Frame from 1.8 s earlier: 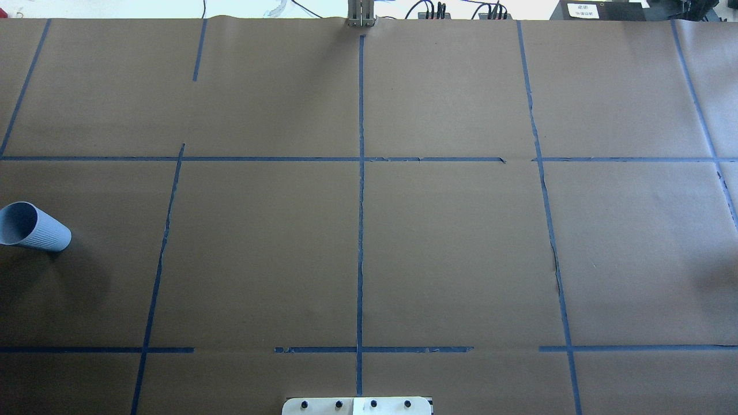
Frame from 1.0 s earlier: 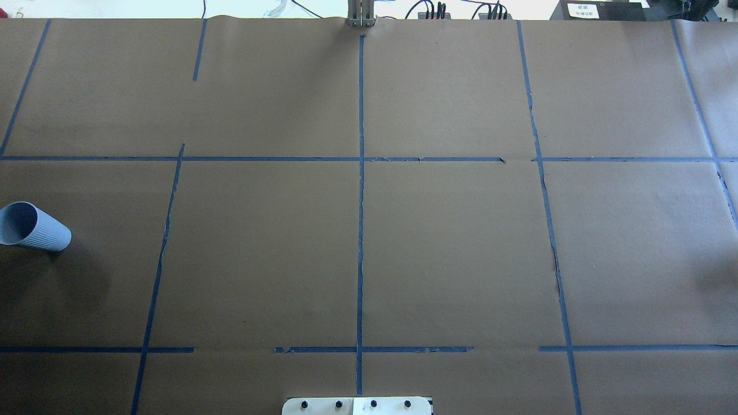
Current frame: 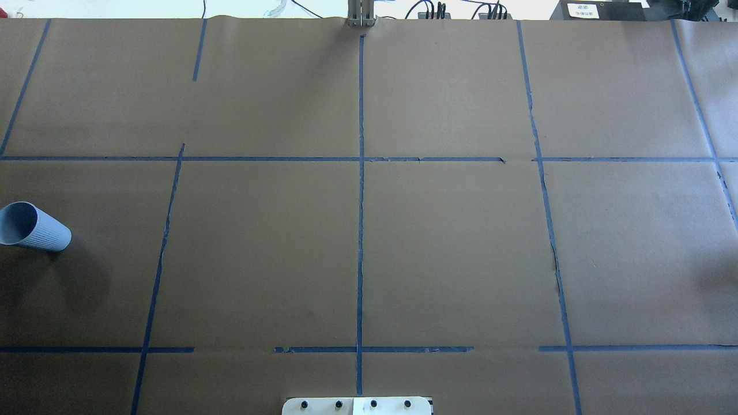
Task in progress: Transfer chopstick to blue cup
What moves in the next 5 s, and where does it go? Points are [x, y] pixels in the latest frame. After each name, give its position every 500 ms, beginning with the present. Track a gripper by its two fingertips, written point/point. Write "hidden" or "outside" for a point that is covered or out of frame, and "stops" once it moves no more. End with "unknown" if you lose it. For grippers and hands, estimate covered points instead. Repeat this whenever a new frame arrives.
blue ribbed cup: [33, 227] [33, 227] [33, 227] [34, 226] [35, 225] [37, 223] [105, 222] [206, 222] [307, 221] [356, 219] [358, 217]
robot's left gripper: outside outside outside outside outside/[6, 232] outside/[1, 229] [53, 197]/[55, 197] [217, 219]/[219, 219] [306, 231]/[308, 230] [337, 222]/[340, 222] [337, 219]/[342, 218]

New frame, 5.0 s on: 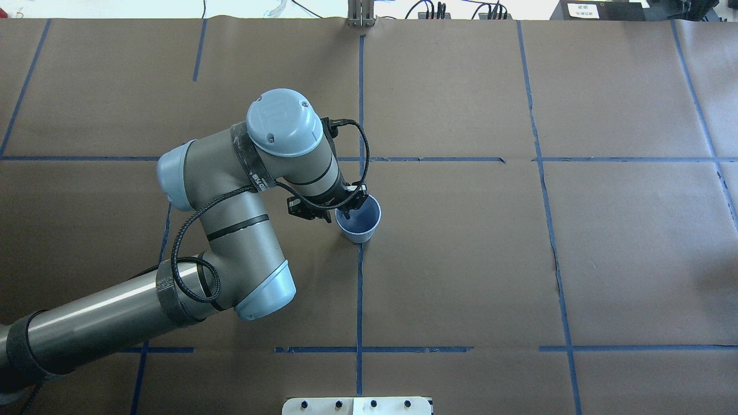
robot's left gripper: [335, 218]/[343, 217] [299, 213]/[344, 201] [241, 200]/[289, 190] [230, 197]/[279, 188] [231, 197]/[280, 188] [232, 199]/[281, 189] [238, 196]/[287, 186] [244, 193]/[292, 182] stops

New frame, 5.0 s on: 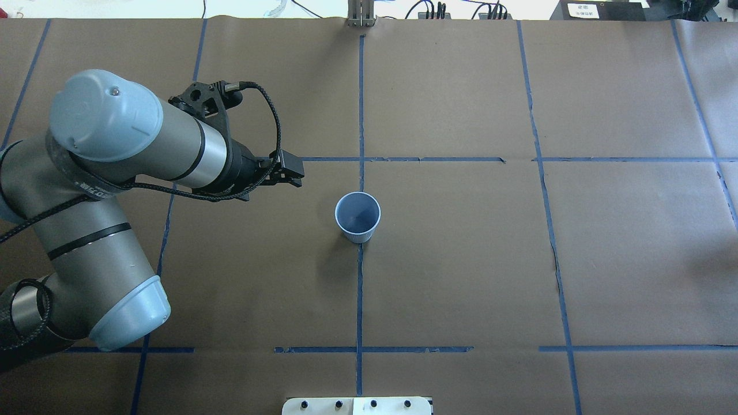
pink chopstick: hidden hidden [711, 149] [615, 154] [487, 182] [413, 201] [393, 207] [392, 217] [378, 225] [364, 233] [364, 233]
robot's left gripper: [249, 194]/[297, 181] [249, 195]/[297, 182] [247, 196]/[295, 183] [245, 192]/[292, 179] [246, 184]/[291, 173] [246, 183]/[291, 172] [247, 183]/[292, 172] [246, 183]/[291, 172] [246, 184]/[291, 173] [238, 183]/[283, 173] [169, 147]/[214, 152]
robot's right gripper: outside outside outside [651, 148]/[654, 146] [486, 186]/[490, 185] [412, 199]/[417, 199] [403, 207]/[408, 208] [401, 216]/[405, 216] [385, 210]/[395, 210] [375, 194]/[423, 195] [477, 178]/[523, 176]

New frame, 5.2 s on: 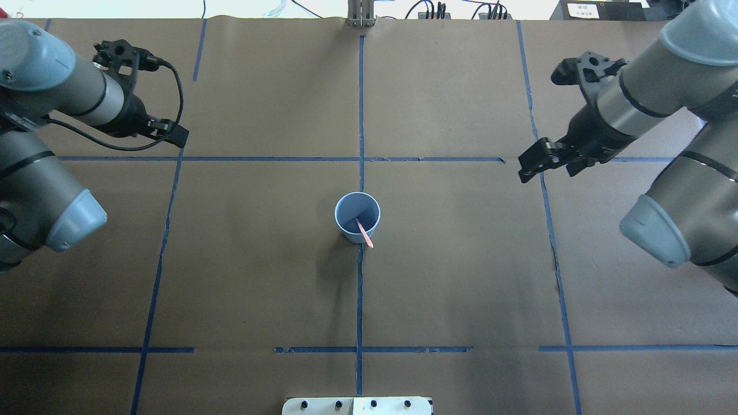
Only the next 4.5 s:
robot's left gripper: [137, 133]/[180, 143] [29, 114]/[68, 133] outside outside outside outside outside outside outside outside
robot's right gripper: [522, 178]/[566, 172] [666, 188]/[703, 171] outside outside outside outside outside outside outside outside

